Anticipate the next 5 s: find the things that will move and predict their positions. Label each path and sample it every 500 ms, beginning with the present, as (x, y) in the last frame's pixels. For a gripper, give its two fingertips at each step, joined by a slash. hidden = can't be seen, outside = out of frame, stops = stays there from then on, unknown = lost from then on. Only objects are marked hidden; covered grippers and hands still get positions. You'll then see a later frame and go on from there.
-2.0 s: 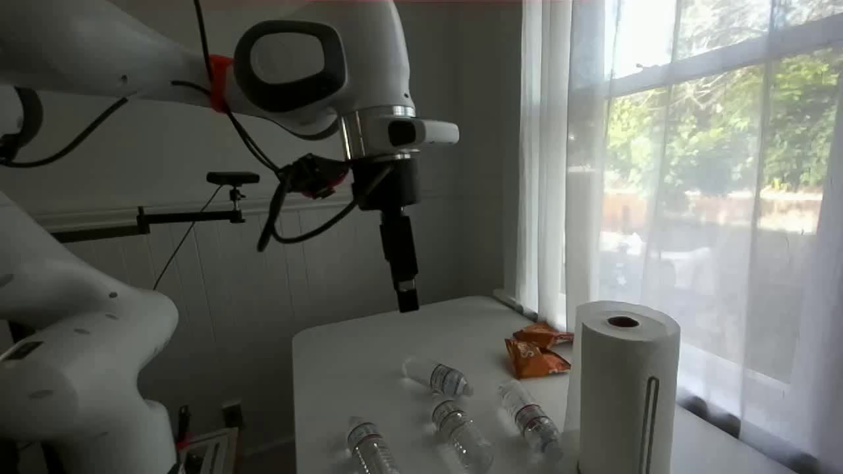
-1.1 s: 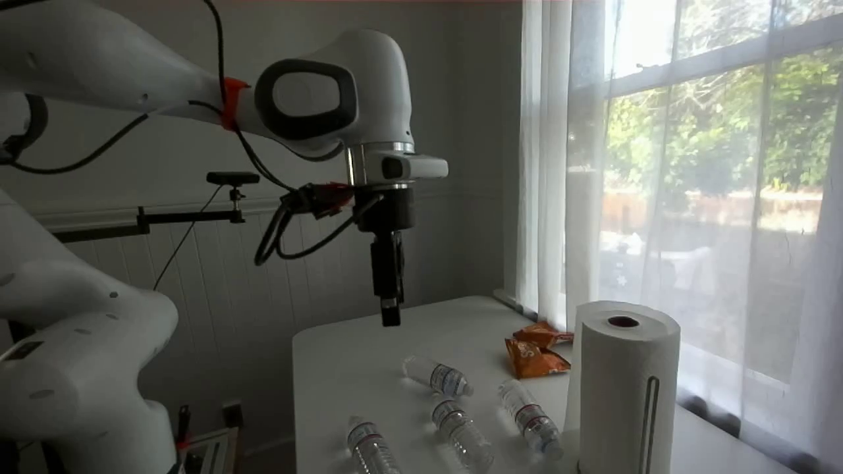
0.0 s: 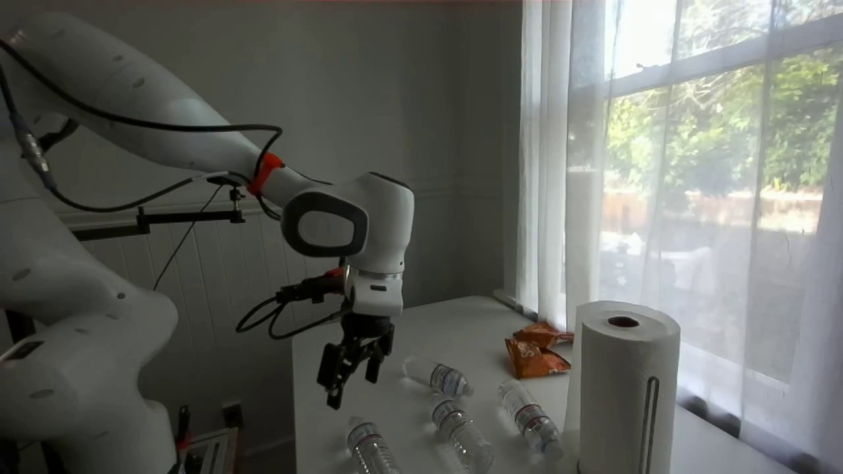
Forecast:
clear plastic water bottle: (374, 456) (374, 456) (374, 456) (374, 456) (374, 456) (375, 455) (379, 454) (383, 453) (379, 445) (370, 434) (358, 422)
gripper: (335, 406)/(370, 383) (339, 418)/(376, 396) (348, 427)/(386, 410) (342, 438)/(381, 424) (340, 445)/(379, 432) (342, 443)/(380, 430) (349, 447)/(377, 437) (358, 447)/(378, 439) (353, 441)/(372, 430) (339, 420)/(357, 406) (326, 404)/(343, 387)

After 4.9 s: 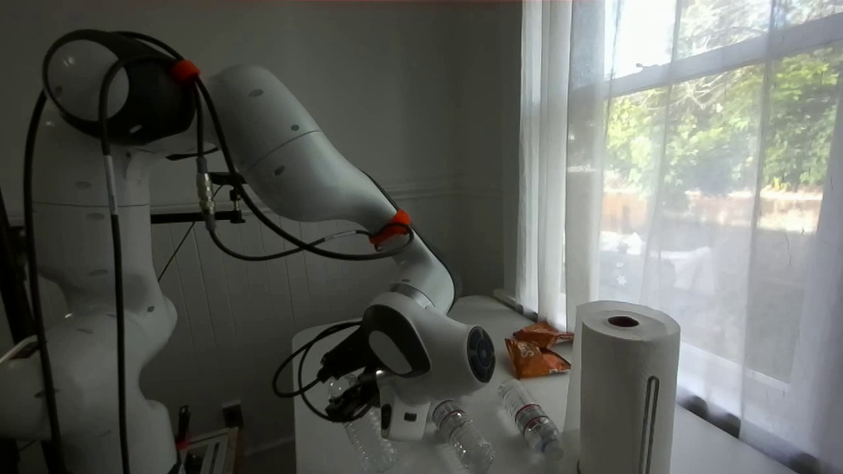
gripper: (329, 406)/(346, 391) (319, 401)/(335, 382) (325, 395)/(343, 377) (327, 392)/(346, 376) (326, 394)/(345, 377) (327, 396)/(346, 379) (326, 401)/(350, 381) (324, 412)/(363, 382) (337, 408)/(376, 380) (356, 412)/(395, 390) (381, 405)/(418, 386)

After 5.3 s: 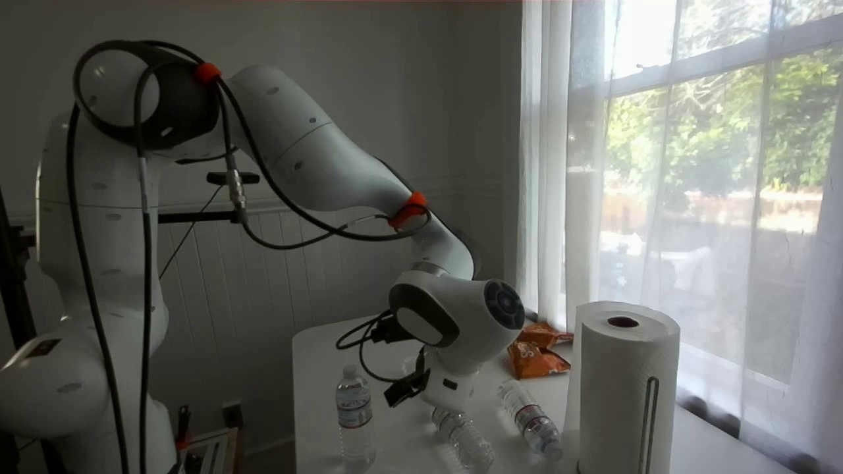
clear plastic water bottle: (461, 435) (461, 435) (461, 435) (461, 435) (462, 435) (464, 436) (462, 436) (460, 436) (458, 436) (442, 430) (427, 424)
gripper: (392, 403)/(427, 386) (404, 404)/(437, 387) (418, 409)/(450, 391) (423, 414)/(454, 396) (428, 419)/(458, 402) (431, 423)/(461, 407) (431, 420)/(461, 405) (434, 419)/(454, 409) (428, 417)/(444, 408) (411, 408)/(427, 397) (394, 402)/(411, 388)

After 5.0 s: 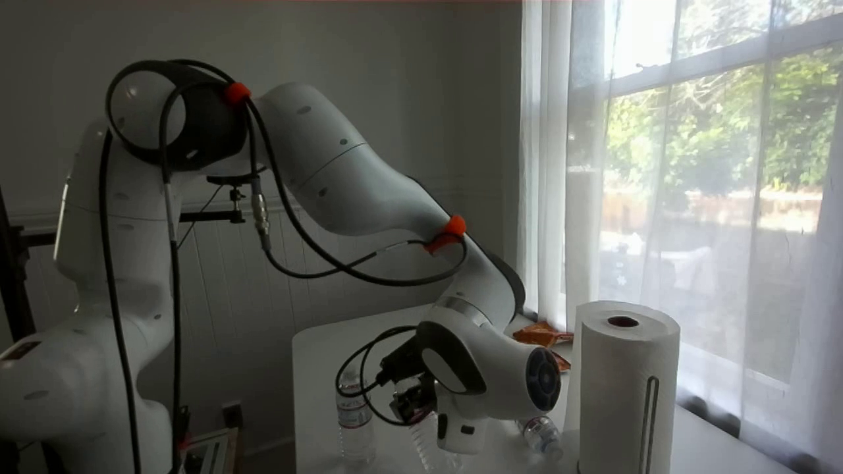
gripper: (394, 402)/(411, 388) (388, 395)/(406, 380) (388, 389)/(407, 374) (392, 393)/(413, 380) (395, 395)/(417, 384) (393, 402)/(427, 386) (392, 399)/(437, 378) (393, 382)/(439, 364) (381, 364)/(425, 346) (385, 340)/(424, 322) (385, 321)/(418, 307)

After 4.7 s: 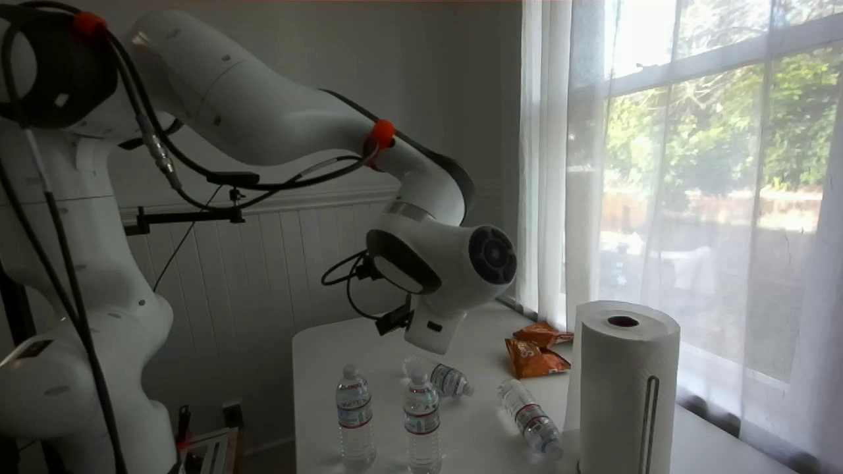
gripper: (386, 330)/(424, 313) (381, 324)/(412, 311) (382, 327)/(412, 314) (393, 329)/(420, 315) (417, 342)/(440, 329) (422, 347)/(444, 334) (427, 373)/(450, 361) (438, 378)/(459, 365) (445, 385)/(464, 373) (445, 389)/(461, 378) (444, 379)/(453, 373)

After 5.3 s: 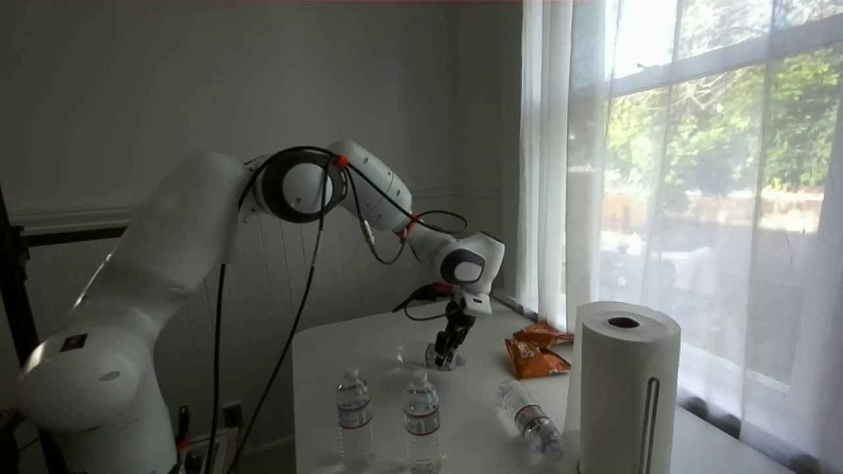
clear plastic water bottle: (429, 355) (435, 345) (449, 342) (458, 344) (463, 350) stops
gripper: (439, 365)/(447, 360) (443, 349)/(452, 345) (456, 339)/(466, 336) (466, 337)/(477, 333) (467, 338)/(479, 335) (468, 343)/(481, 340) (468, 341)/(480, 337) (467, 342)/(482, 336) (459, 339)/(483, 330) (453, 328)/(479, 321) (455, 315)/(485, 310)

